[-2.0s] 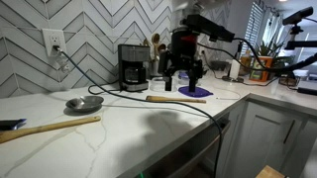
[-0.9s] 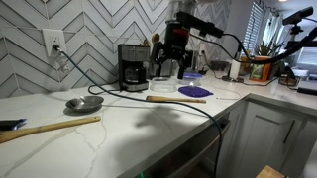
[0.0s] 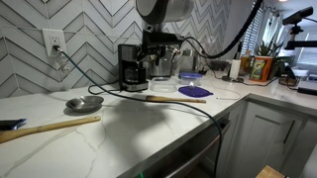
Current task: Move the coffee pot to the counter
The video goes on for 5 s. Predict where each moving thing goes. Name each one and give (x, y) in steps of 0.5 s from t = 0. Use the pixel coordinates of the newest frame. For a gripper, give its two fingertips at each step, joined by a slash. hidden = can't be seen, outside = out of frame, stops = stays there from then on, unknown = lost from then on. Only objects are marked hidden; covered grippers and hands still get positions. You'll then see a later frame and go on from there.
gripper: (156, 65)/(140, 68) (153, 67)/(138, 70) (153, 67)/(138, 70) (149, 68)/(134, 70) (146, 68)/(136, 70) (142, 69)/(138, 70) (142, 69)/(137, 70) (141, 65)/(136, 66) (144, 67)/(138, 68) (149, 67)/(135, 68) (146, 68)/(135, 69)

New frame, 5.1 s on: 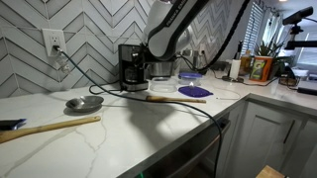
glass coffee pot with black handle: (134, 75) (134, 75) (134, 75) (134, 76) (133, 77) (128, 78) (124, 81) (123, 85) (125, 87) (123, 88) (120, 88)
gripper: (144, 68)/(136, 68) (142, 68)/(138, 68) (142, 68)/(138, 68) (144, 67)/(139, 68) (143, 68)/(138, 68) (138, 68)/(133, 69) (132, 71)/(127, 72) (134, 75)/(128, 76) (136, 77)/(130, 78) (131, 78)/(126, 79) (130, 78)/(125, 79)

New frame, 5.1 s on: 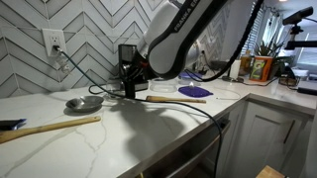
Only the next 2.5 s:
gripper: (130, 78)/(125, 80) (125, 79)/(120, 81) (128, 76)/(117, 79) (141, 81)/(124, 84) (170, 68)/(154, 67) (200, 54)/(183, 51)

